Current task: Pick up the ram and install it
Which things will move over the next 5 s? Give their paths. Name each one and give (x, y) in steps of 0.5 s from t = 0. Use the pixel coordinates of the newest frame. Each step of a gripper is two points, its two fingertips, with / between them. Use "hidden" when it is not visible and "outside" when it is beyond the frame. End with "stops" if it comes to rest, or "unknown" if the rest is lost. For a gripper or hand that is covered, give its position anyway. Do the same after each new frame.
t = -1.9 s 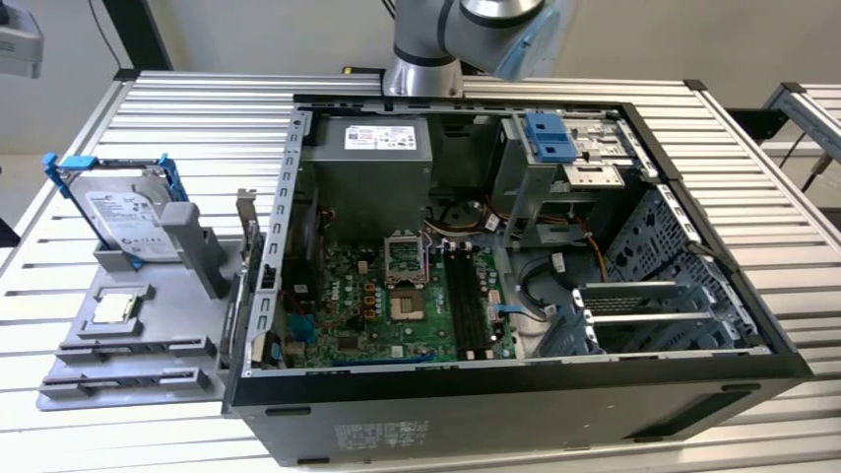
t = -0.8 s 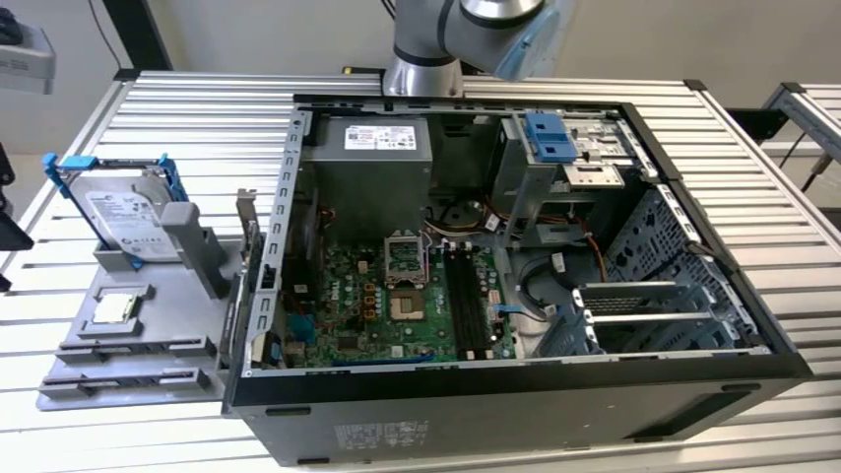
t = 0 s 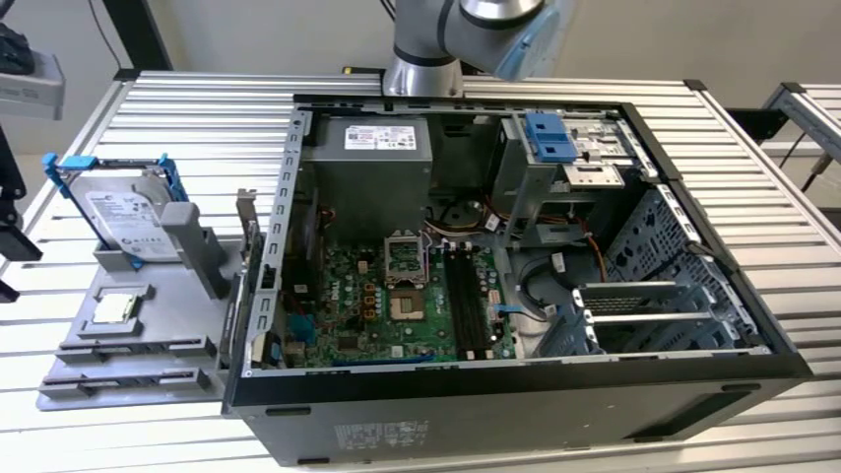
black two-finger gripper: (41, 256)/(18, 298) (45, 263)/(23, 304) (50, 269)/(29, 311) (55, 277)/(36, 317) (61, 283)/(42, 322) (65, 288)/(47, 328) (69, 294)/(52, 334) (74, 300)/(57, 339) (79, 306)/(63, 346) (83, 311)/(68, 349) (86, 317)/(72, 355)

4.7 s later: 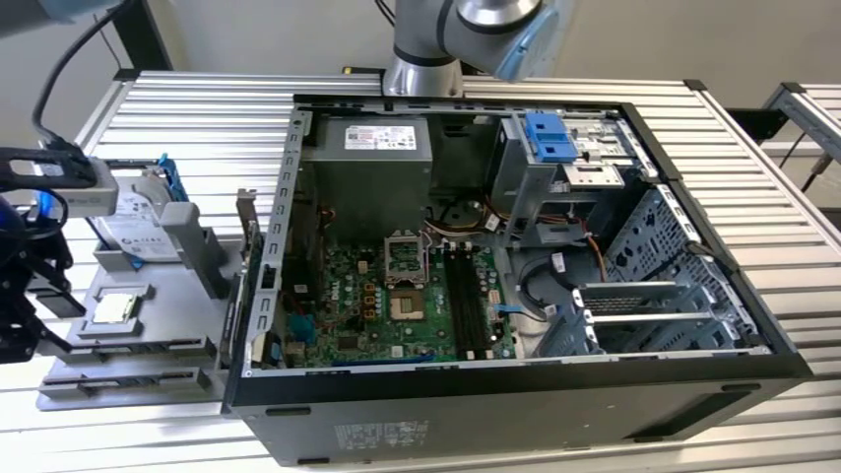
black two-finger gripper: (84, 313)/(70, 351) (87, 319)/(73, 357) (90, 327)/(76, 365) (91, 335)/(77, 373) (93, 343)/(80, 381) (97, 349)/(84, 387) (101, 355)/(88, 393) (105, 362)/(91, 400) (108, 366)/(95, 404) (112, 364)/(99, 402) (115, 362)/(103, 400)

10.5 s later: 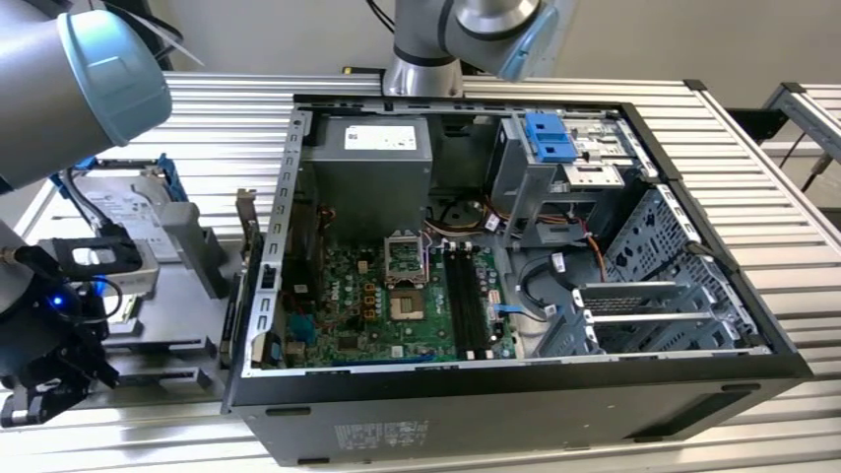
RAM stick: (124, 381) (118, 376) (113, 371) (108, 366) (102, 359) (95, 351) (88, 342) (78, 332) (66, 319) (52, 305) (37, 291)
black two-finger gripper: (118, 376)/(116, 384) (113, 371)/(110, 379) (107, 366)/(104, 374) (102, 360)/(98, 369) (94, 354)/(90, 363) (83, 346)/(80, 355) (73, 337)/(69, 346) (60, 326)/(56, 336) (46, 314)/(42, 323) (28, 299)/(24, 309) (13, 285)/(11, 295)

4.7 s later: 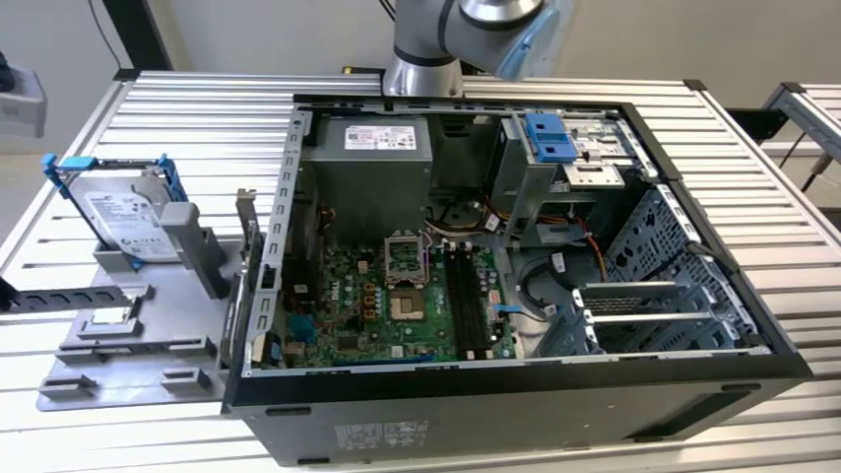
RAM stick: (46, 300) (31, 286) (18, 272) (7, 260) (15, 260) (41, 259) (78, 258) (108, 257) (139, 256) (169, 255) (201, 254)
black two-finger gripper: (21, 293)/(17, 304) (8, 279)/(6, 290) (0, 266)/(0, 276) (0, 254)/(0, 264) (0, 253)/(0, 263) (20, 251)/(18, 262) (53, 250)/(49, 260) (87, 249)/(83, 259) (121, 247)/(117, 258) (156, 246)/(152, 257) (190, 245)/(186, 256)

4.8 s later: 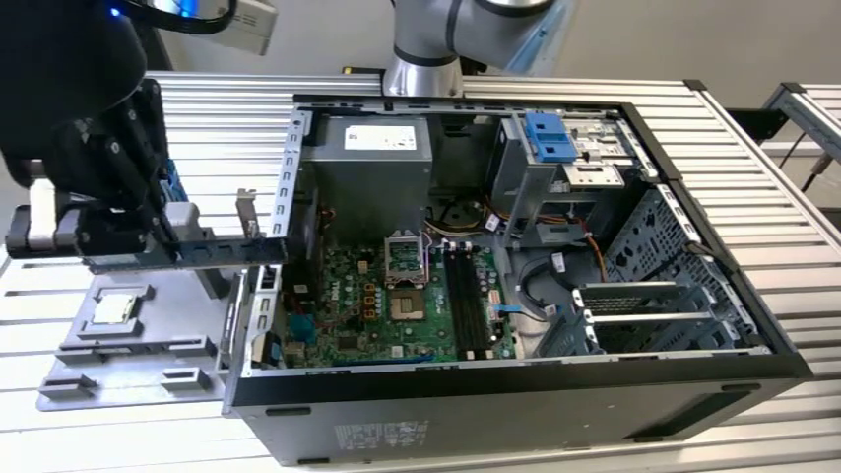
RAM stick: (188, 255) (222, 253) (256, 252) (290, 251) (325, 249) (359, 249) (391, 247) (423, 245) (457, 245) (490, 244) (515, 243)
black two-finger gripper: (176, 246)/(172, 256) (210, 244)/(206, 255) (243, 243)/(240, 253) (277, 241)/(274, 252) (312, 240)/(310, 251) (348, 238)/(346, 249) (384, 237)/(384, 248) (421, 236)/(422, 247) (459, 235)/(460, 246) (493, 235)/(496, 245) (520, 234)/(524, 244)

